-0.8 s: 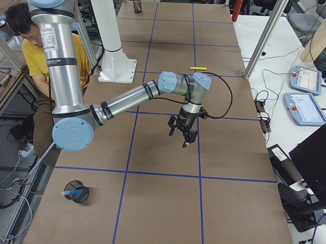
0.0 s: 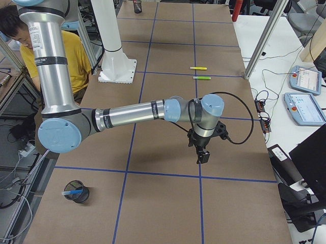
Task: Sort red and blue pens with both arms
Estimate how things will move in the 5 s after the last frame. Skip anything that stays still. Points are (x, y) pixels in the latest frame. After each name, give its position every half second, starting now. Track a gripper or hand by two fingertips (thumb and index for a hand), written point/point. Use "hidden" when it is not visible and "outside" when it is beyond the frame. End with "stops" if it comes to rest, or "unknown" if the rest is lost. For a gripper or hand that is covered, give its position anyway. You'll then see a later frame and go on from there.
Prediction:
reacher stick with green handle: (37, 166) (44, 158) (48, 156) (51, 156) (52, 155) (52, 155) (50, 159) (42, 162) (32, 163) (22, 164) (32, 164)
black robot gripper: (199, 163)/(190, 146) (183, 170)/(178, 153) (170, 176)/(167, 159) (163, 179)/(161, 162) (163, 178)/(160, 161) (164, 176)/(162, 159) (165, 173)/(163, 157) (166, 172)/(163, 156) stops
hand on the left: outside (79, 105)/(78, 110) (79, 105)/(77, 110) (79, 106)/(76, 111) (78, 109)/(75, 113) (78, 108)/(75, 112) (72, 103)/(68, 110) (64, 102)/(59, 109) (54, 104)/(50, 110) (45, 107)/(41, 112) (46, 107)/(43, 112)
hand on the right: outside outside outside outside outside outside (68, 101)/(73, 110) (66, 102)/(70, 110) (63, 104)/(66, 111) (59, 106)/(62, 111) (65, 107)/(67, 112)

